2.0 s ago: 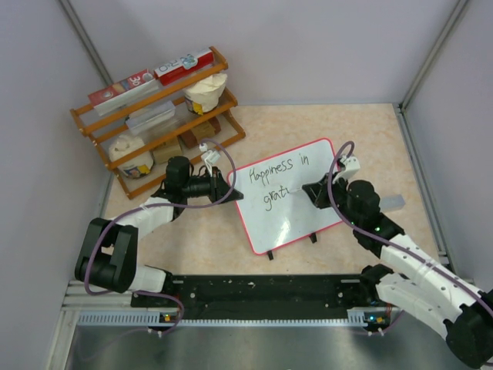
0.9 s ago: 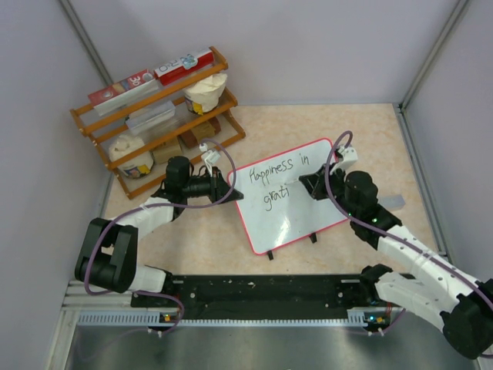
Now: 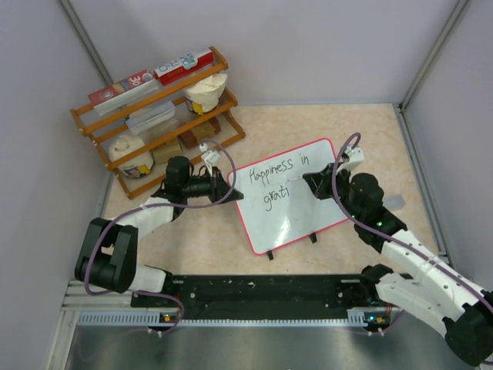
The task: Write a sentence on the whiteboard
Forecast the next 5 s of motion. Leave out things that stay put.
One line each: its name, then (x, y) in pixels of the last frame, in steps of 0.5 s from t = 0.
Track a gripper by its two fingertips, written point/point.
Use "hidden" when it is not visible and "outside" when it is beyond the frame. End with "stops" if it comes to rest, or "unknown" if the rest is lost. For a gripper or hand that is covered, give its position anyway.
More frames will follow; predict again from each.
white marker with black cap: (310, 175) (311, 182) (311, 182) (311, 181) (314, 179) (317, 179) (313, 177) (313, 177) (314, 182) stops
robot's right gripper: (306, 174)/(307, 174) (306, 182)/(308, 182) (306, 183)/(308, 182) (306, 181)/(307, 181) (309, 179)/(311, 179) (312, 178)/(313, 178) (308, 176)/(309, 176) (308, 176)/(309, 176) (308, 183)/(310, 182) stops

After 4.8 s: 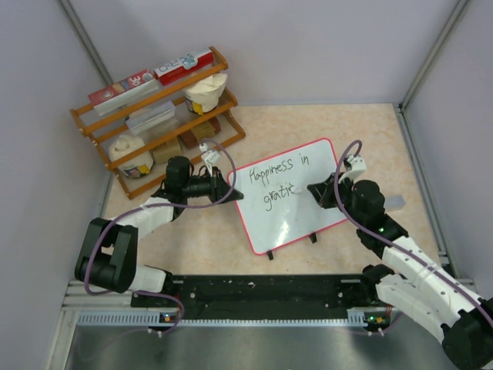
white marker with black cap: (316, 185) (316, 181) (317, 177) (318, 178) (319, 181) (319, 181) (320, 181) (322, 178) (322, 179) stops
robot's right gripper: (310, 185)/(312, 185) (312, 179)/(314, 179) (312, 177)/(313, 177) (313, 177)/(315, 177) (313, 181)/(315, 181) (314, 185)/(315, 185) (315, 181)/(316, 181) (317, 176)/(318, 176) (317, 179)/(318, 179) (318, 182)/(319, 182) (319, 183)/(321, 183)

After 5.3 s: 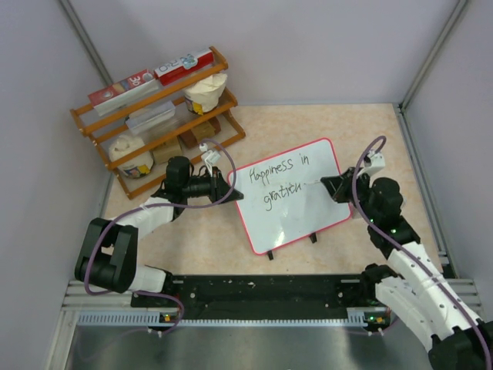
white marker with black cap: (327, 179) (330, 176) (328, 177) (328, 175) (327, 176) (327, 180) (328, 180) (330, 176) (328, 168) (329, 172) (329, 177)
robot's right gripper: (324, 177)/(325, 177) (327, 174)/(328, 174) (324, 176)/(325, 176) (324, 175)/(325, 175) (322, 175)/(323, 175) (321, 181)/(323, 181) (324, 181)/(325, 181) (327, 176)/(328, 176) (324, 167)/(325, 167) (324, 169)/(325, 169) (324, 177)/(326, 177)

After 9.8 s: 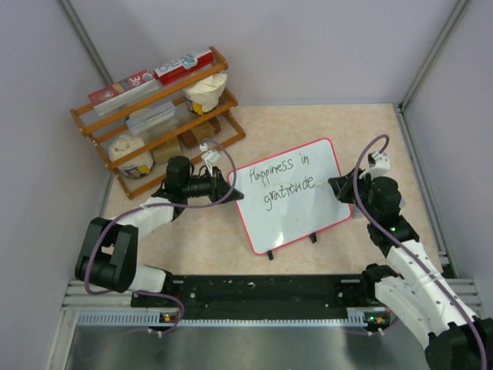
white marker with black cap: (336, 180) (335, 177) (333, 183) (320, 203) (315, 237) (314, 253) (311, 249) stops
robot's left gripper: (241, 195)/(243, 196) (240, 194)/(243, 197) (228, 193)/(241, 204) (211, 185)/(230, 197) (202, 185)/(223, 192) (197, 178)/(218, 183) (196, 178)/(217, 182) (194, 178)/(216, 182) (194, 179)/(216, 181) (188, 184)/(211, 181) (172, 187)/(197, 179)
robot's right gripper: (331, 179)/(332, 179) (331, 175)/(332, 175) (327, 182)/(329, 182) (318, 202)/(319, 202) (312, 239)/(313, 239) (311, 252)/(313, 253) (310, 245)/(323, 253) (313, 223)/(330, 232) (313, 214)/(332, 221) (320, 200)/(341, 206) (341, 182)/(366, 189)

